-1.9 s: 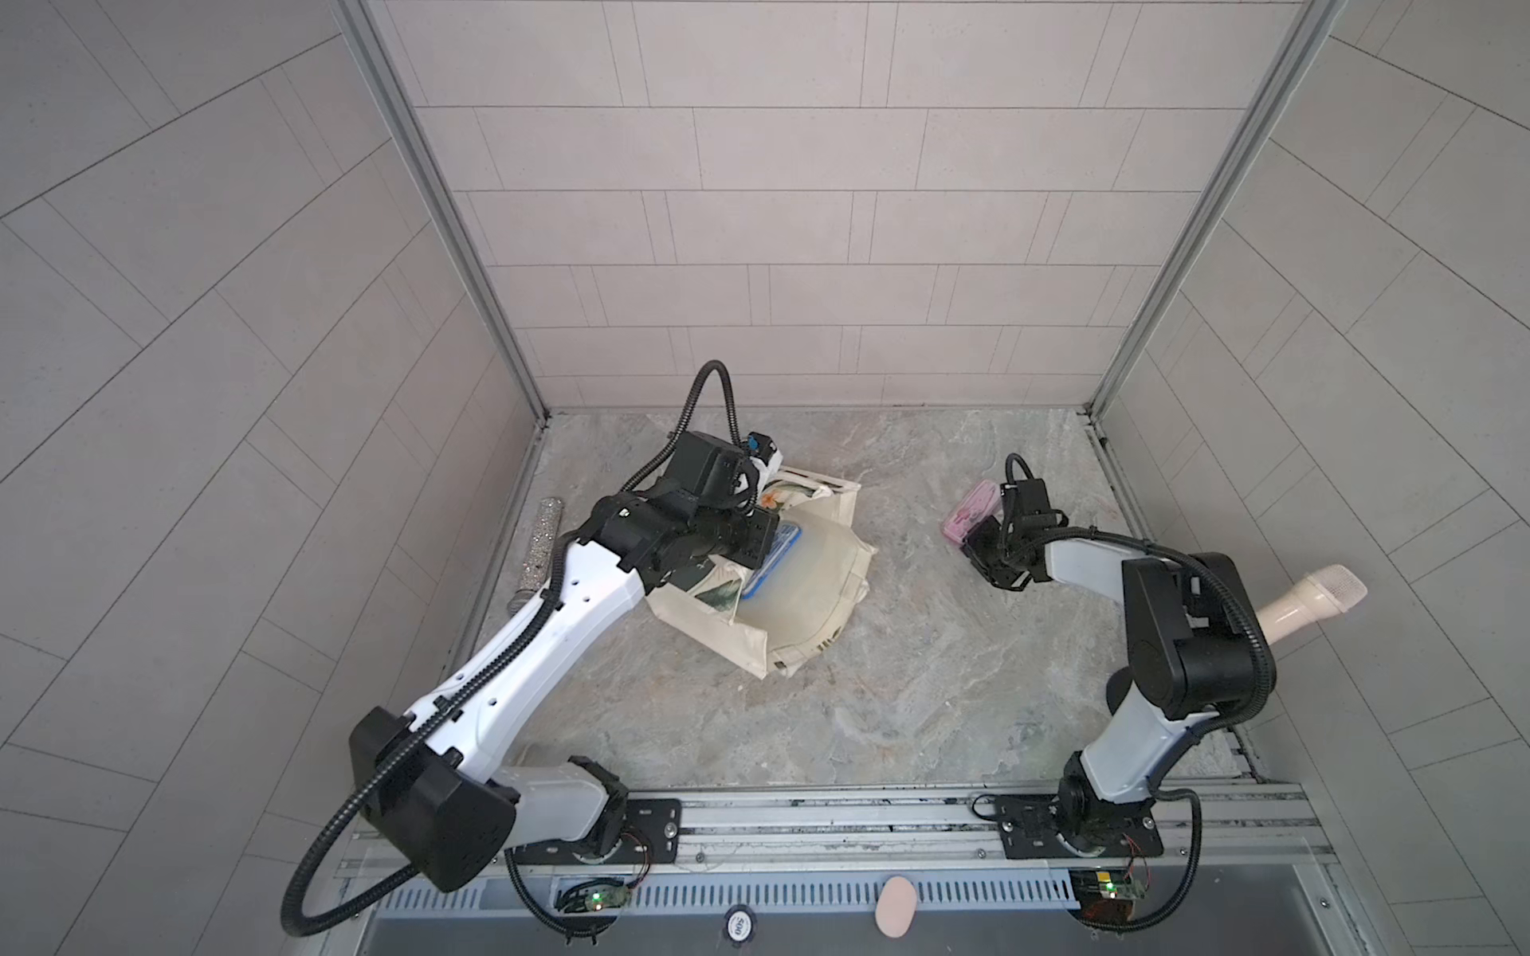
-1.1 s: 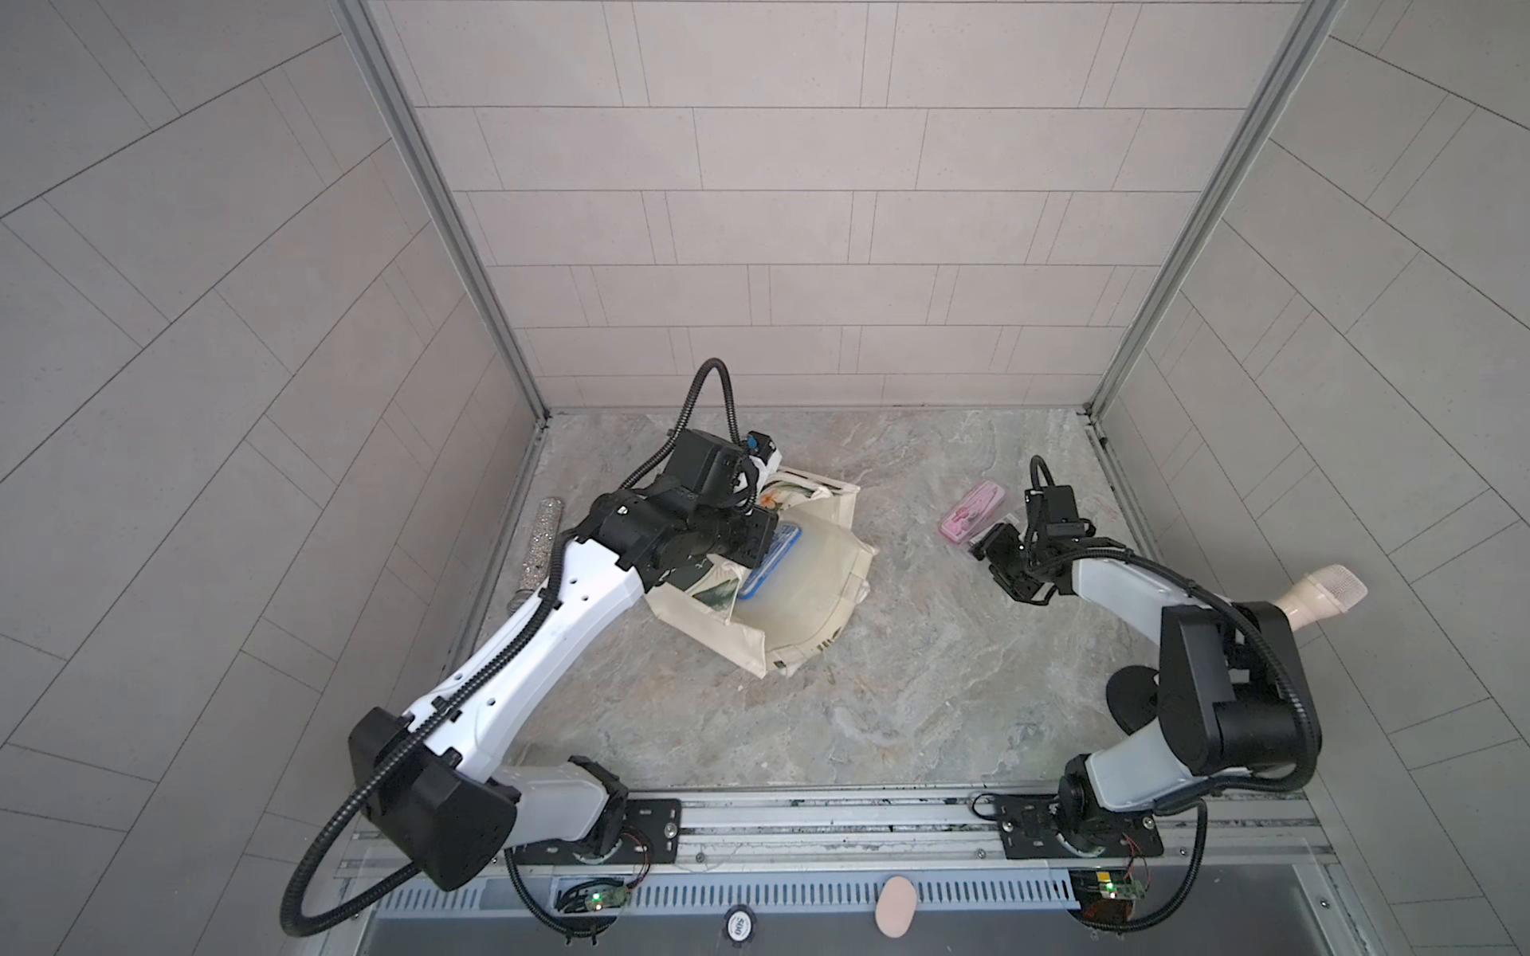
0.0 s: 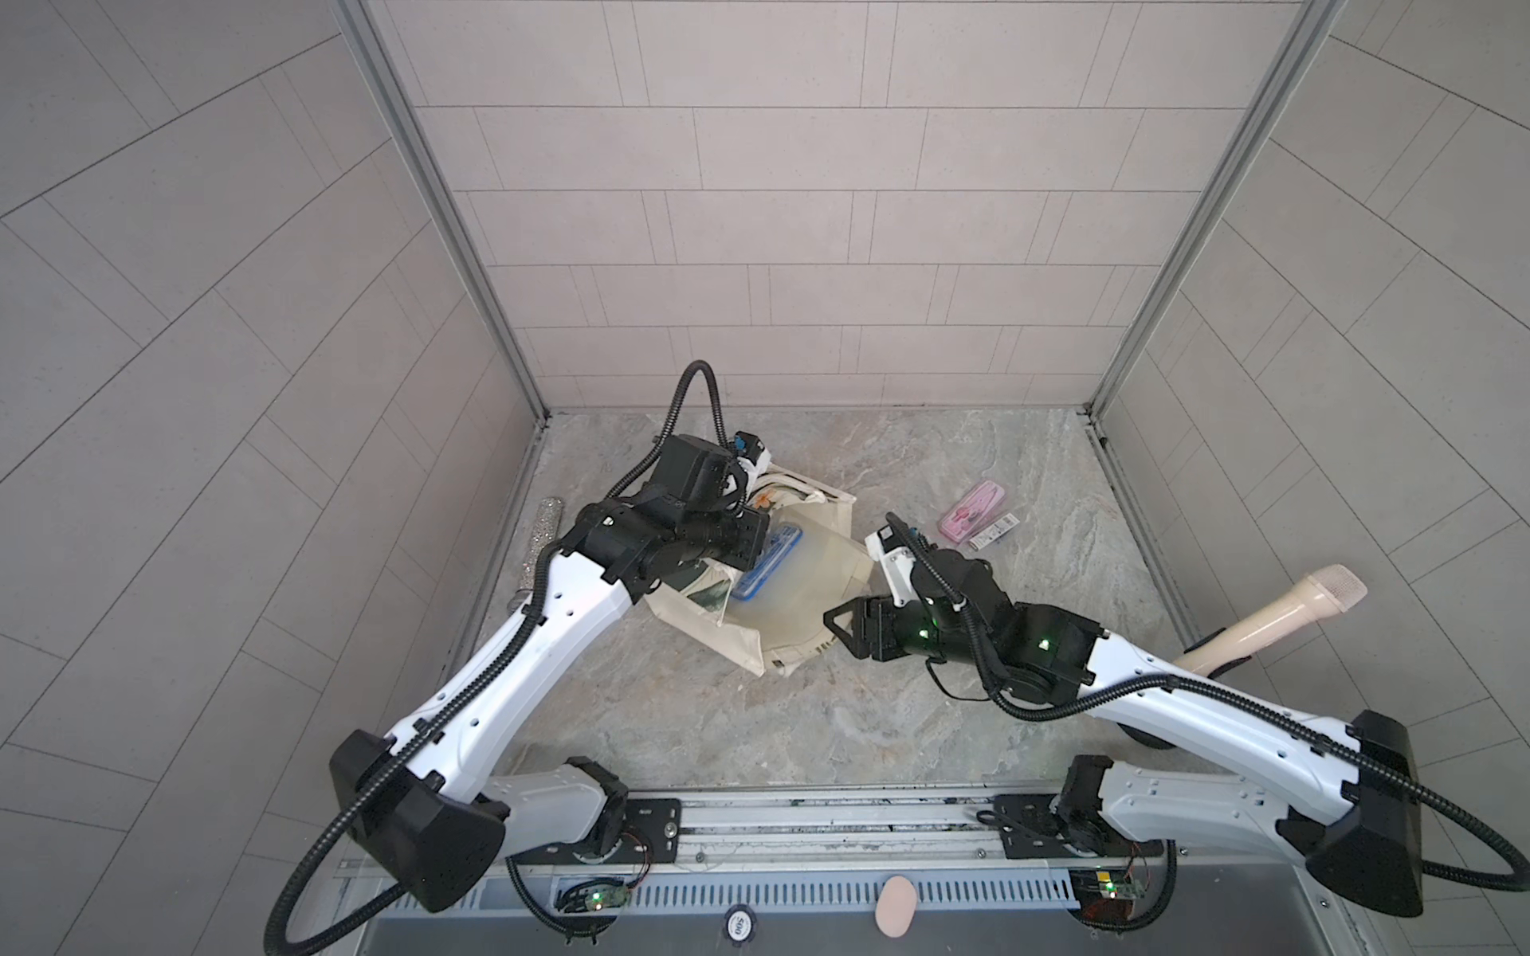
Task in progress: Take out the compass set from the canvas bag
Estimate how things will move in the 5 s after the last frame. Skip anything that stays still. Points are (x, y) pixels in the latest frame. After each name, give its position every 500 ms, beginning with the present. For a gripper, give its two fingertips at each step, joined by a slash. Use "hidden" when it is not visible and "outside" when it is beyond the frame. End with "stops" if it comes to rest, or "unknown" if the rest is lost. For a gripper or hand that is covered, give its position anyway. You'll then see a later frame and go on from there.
light blue compass case: (767, 559) (767, 559) (767, 559) (767, 559) (766, 560) (765, 562) (761, 562) (762, 564) (802, 569) (865, 572) (958, 577)
right gripper: (825, 621)/(832, 609) (790, 625)/(797, 610) (762, 616)/(772, 599) (750, 603)/(762, 587) (749, 596)/(761, 581) (748, 589)/(760, 574) (749, 583)/(758, 574) (753, 583)/(760, 574) (793, 592)/(800, 583) (856, 602)/(863, 594) (946, 609)/(953, 600)

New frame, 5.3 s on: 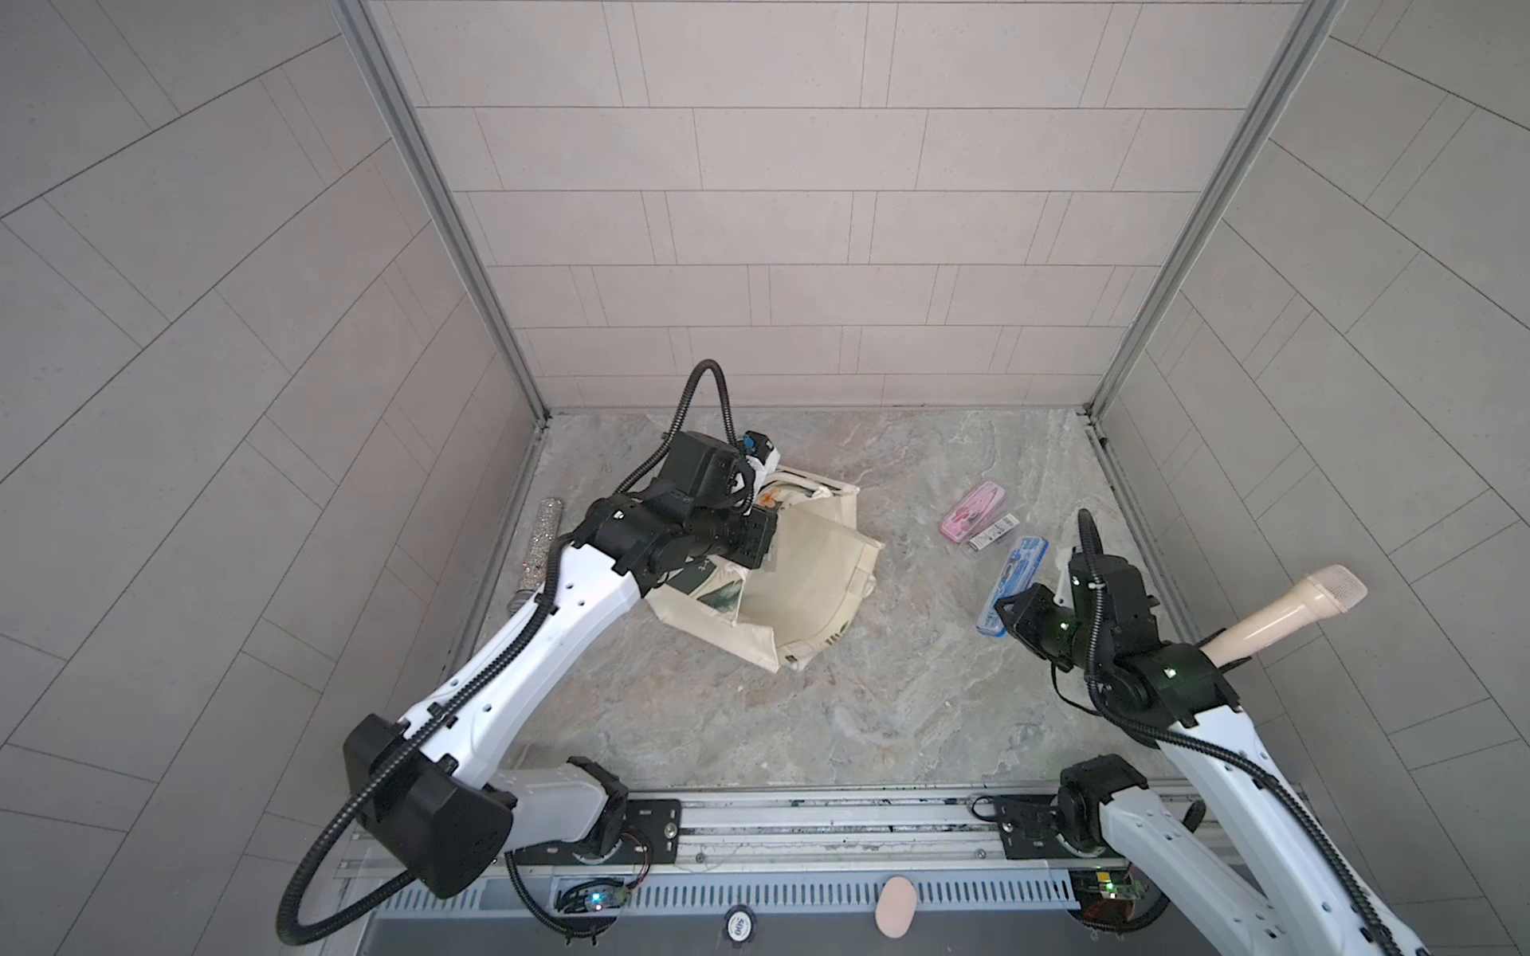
right gripper: (994, 609)/(1002, 600) (1011, 614)/(1018, 605) (1011, 597)/(1020, 588) (1007, 582)/(1017, 572) (1003, 570)/(1014, 559) (1006, 556)/(1018, 543) (894, 564)/(903, 550) (798, 584)/(803, 566) (768, 582)/(775, 563) (758, 593)/(766, 574) (750, 601)/(759, 582)

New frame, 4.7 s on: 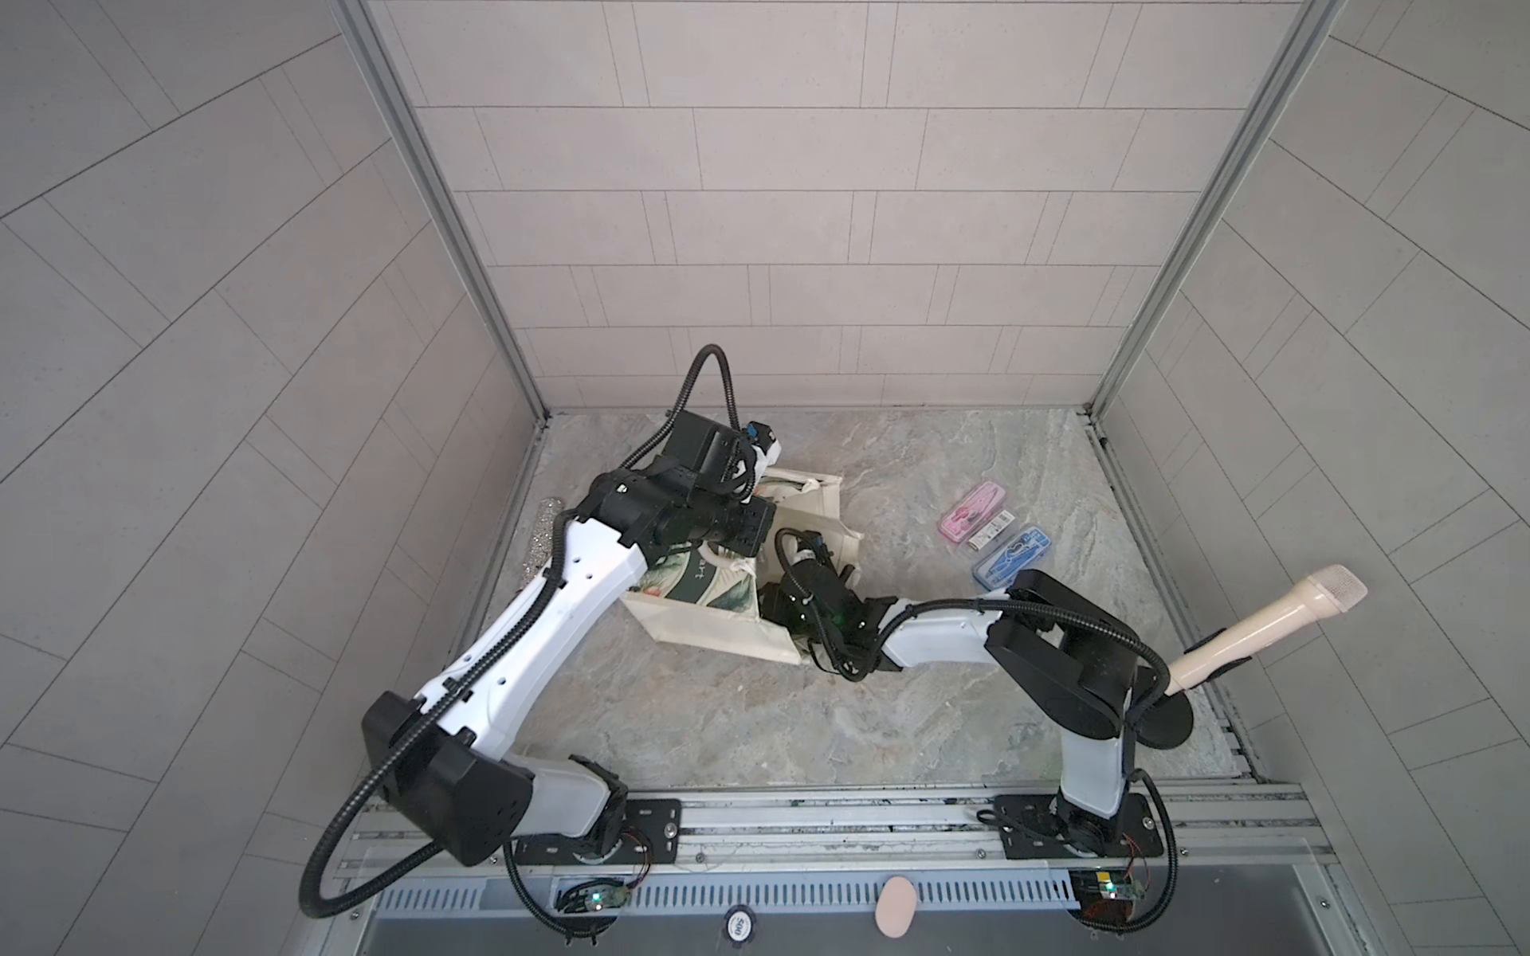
clear compass case: hidden hidden hidden hidden hidden hidden (771, 551) (774, 545) (780, 544) (796, 548) (835, 564)
right gripper: (758, 605)/(767, 586) (745, 599)/(754, 580) (740, 591)/(749, 571) (764, 573)/(771, 551) (768, 569)/(778, 548) (774, 571)/(783, 551) (779, 571)/(787, 557) (779, 569)/(787, 559) (785, 571)/(791, 562) (800, 581)/(806, 573) (839, 601)/(847, 594)

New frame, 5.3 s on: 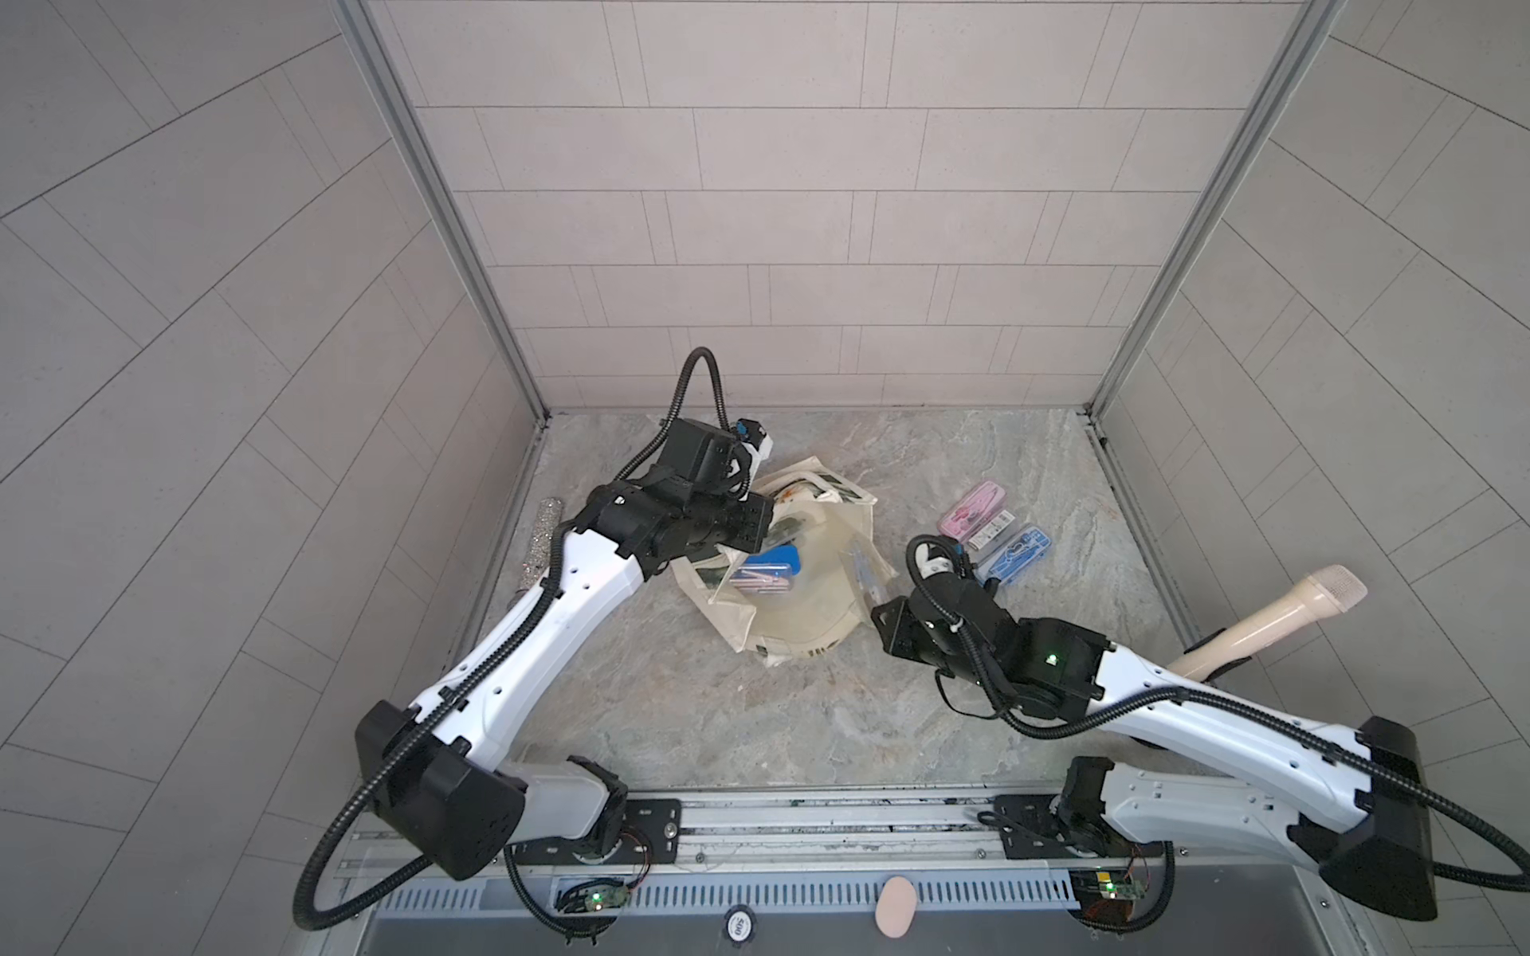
clear compass case: (865, 576) (909, 581) (983, 559) (1000, 557) (960, 531) (918, 509) stops
right gripper: (870, 614)/(880, 607) (920, 629)/(930, 624) (983, 612)/(992, 607) (983, 604)/(992, 599) (937, 561)/(946, 555) (904, 528)/(911, 521) (896, 526)/(906, 516) (906, 531)/(918, 514) (913, 574)/(920, 562) (935, 609)/(942, 597) (951, 606)/(960, 596)

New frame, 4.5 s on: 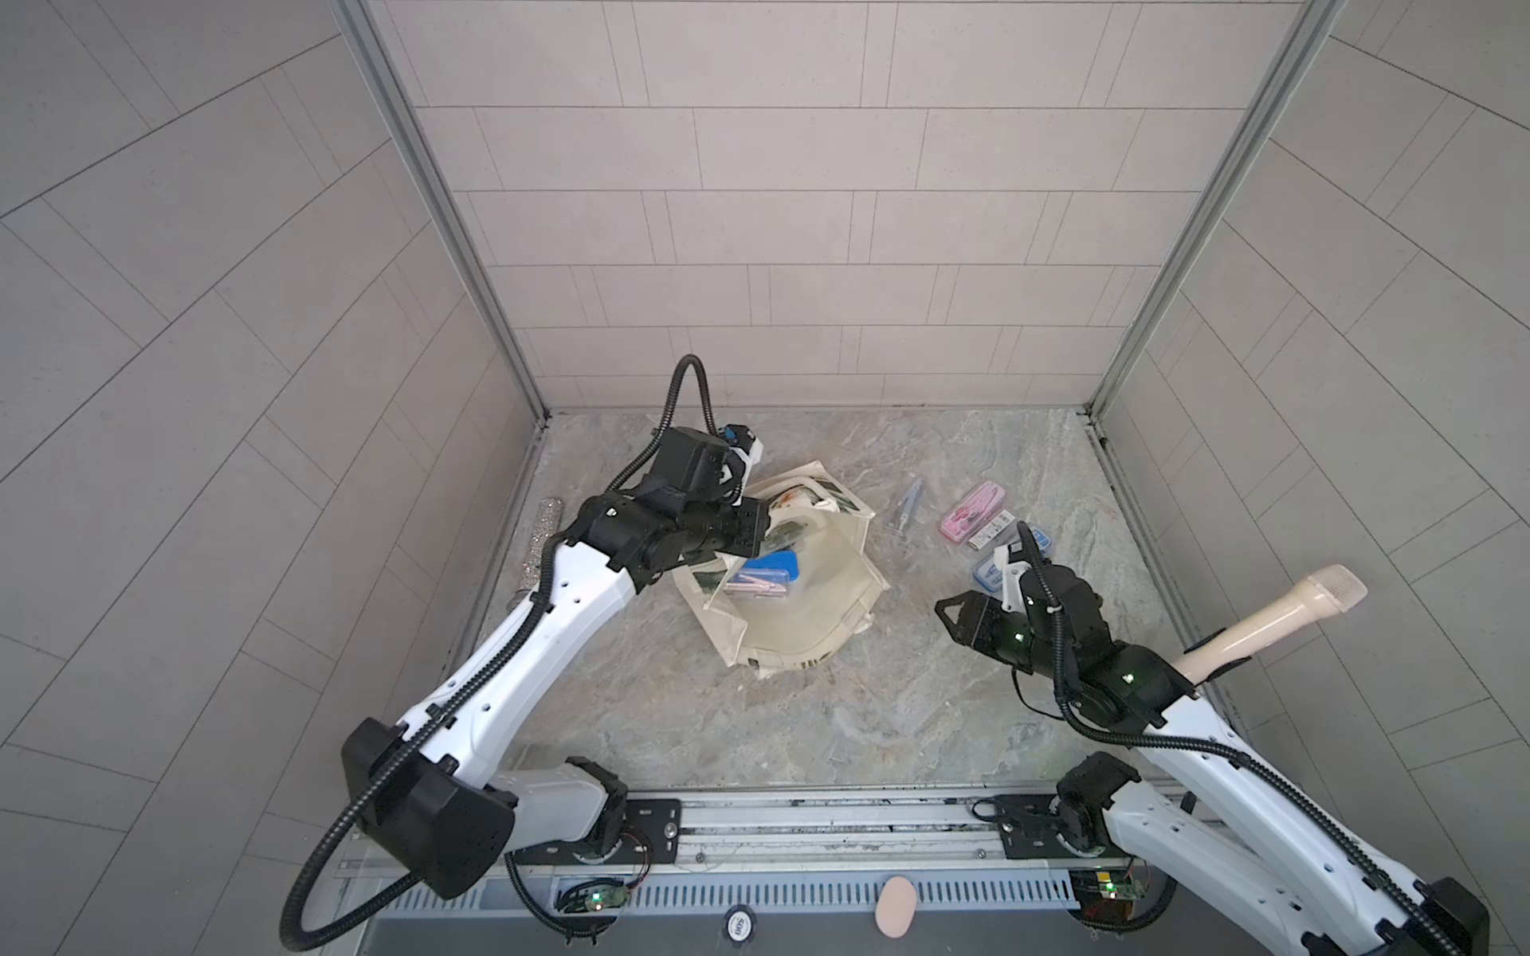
left gripper: (739, 543)/(746, 535) (739, 539)/(746, 532) (739, 539)/(746, 532) (737, 539)/(744, 531) (736, 538)/(743, 531) (735, 538)/(743, 531) (734, 538)/(741, 531) (734, 538)/(741, 531) (729, 553)/(736, 546) (715, 590)/(724, 583) (718, 597)/(728, 592)
right gripper: (935, 609)/(942, 597) (951, 606)/(960, 596) (924, 603)/(932, 594) (872, 566)/(879, 555) (856, 551)/(862, 533) (857, 551)/(862, 531) (856, 556)/(862, 543) (850, 549)/(857, 536) stops

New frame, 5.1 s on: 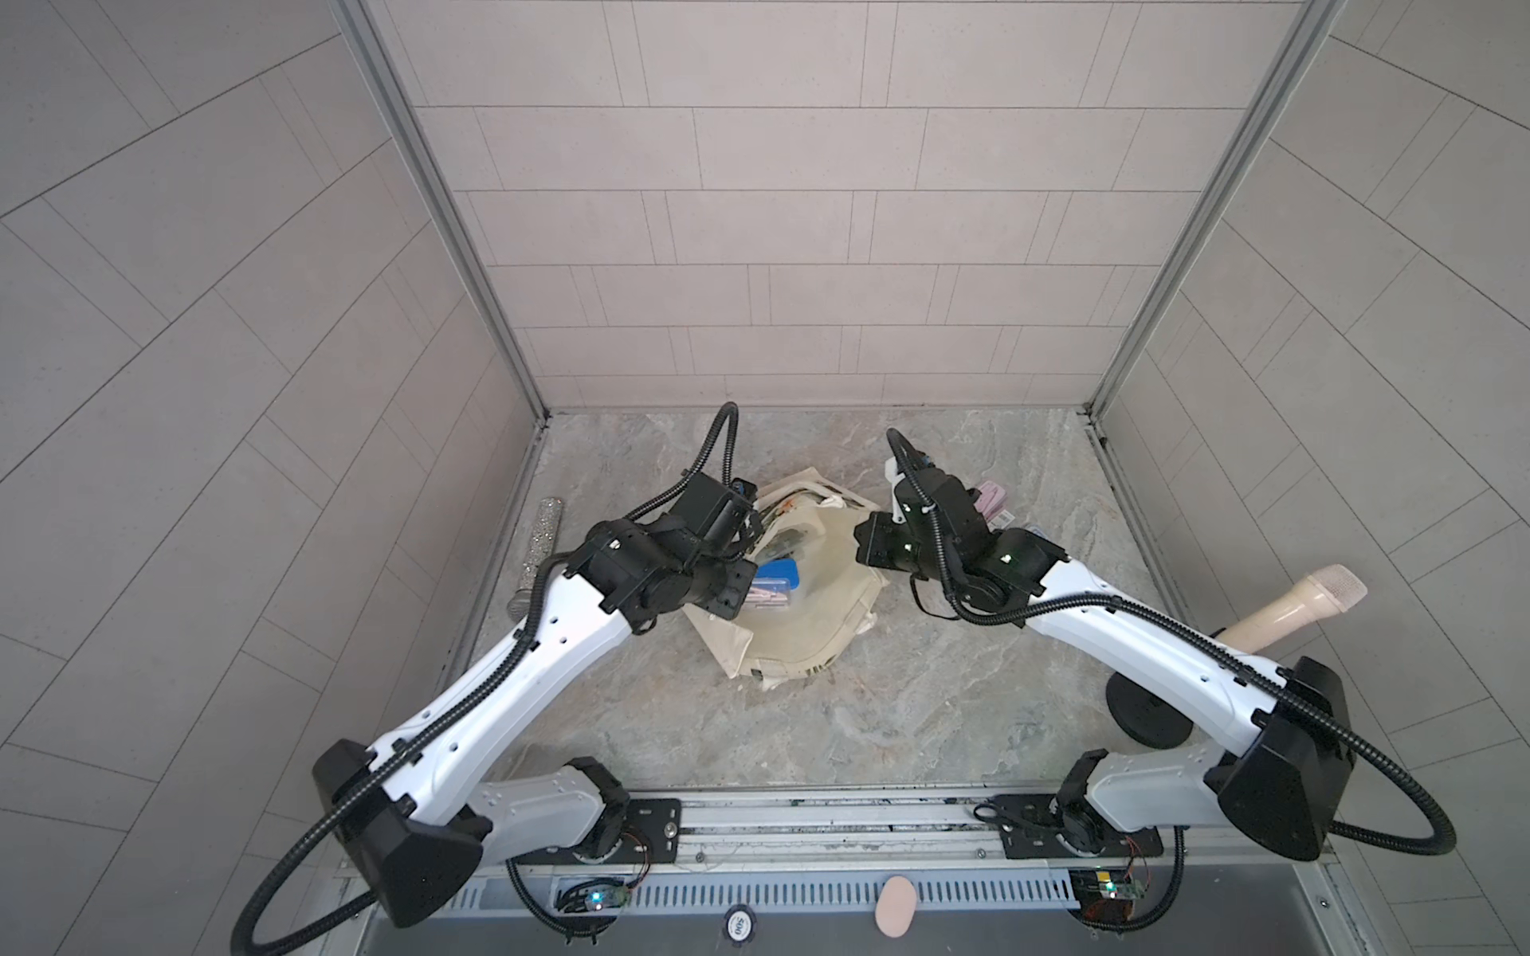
right gripper: (853, 540)/(861, 526) (863, 550)/(868, 533) (835, 575)/(841, 558) (808, 599)/(814, 583) (785, 611)/(792, 594) (767, 600)/(774, 581) (763, 596)/(771, 577) (762, 596)/(769, 574) (758, 589)/(765, 565) (758, 583)/(765, 562) (751, 578)/(758, 559)

